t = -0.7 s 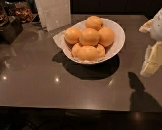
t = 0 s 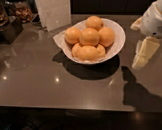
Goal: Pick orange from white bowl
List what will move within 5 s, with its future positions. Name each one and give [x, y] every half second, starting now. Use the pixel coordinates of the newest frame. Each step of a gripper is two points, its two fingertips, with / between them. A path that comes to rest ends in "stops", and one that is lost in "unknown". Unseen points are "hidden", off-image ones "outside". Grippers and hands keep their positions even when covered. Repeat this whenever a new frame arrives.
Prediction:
robot gripper: [136, 68]/[132, 28] [131, 62]/[127, 24] [126, 56]/[122, 21] [121, 52]/[116, 19] [114, 51]/[109, 20] [109, 51]/[105, 21] [108, 51]/[105, 24] [108, 53]/[105, 26] [107, 52]/[104, 28] [106, 51]/[104, 30] [105, 47]/[105, 32]

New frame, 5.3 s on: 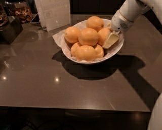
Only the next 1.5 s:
round orange: [105, 37] [106, 36] [109, 34] [116, 35]
oval orange: [95, 24] [96, 25] [97, 25] [103, 34]
robot gripper: [104, 47]/[104, 32] [105, 47]/[105, 31] [108, 44]/[107, 27] [115, 46]/[115, 29]

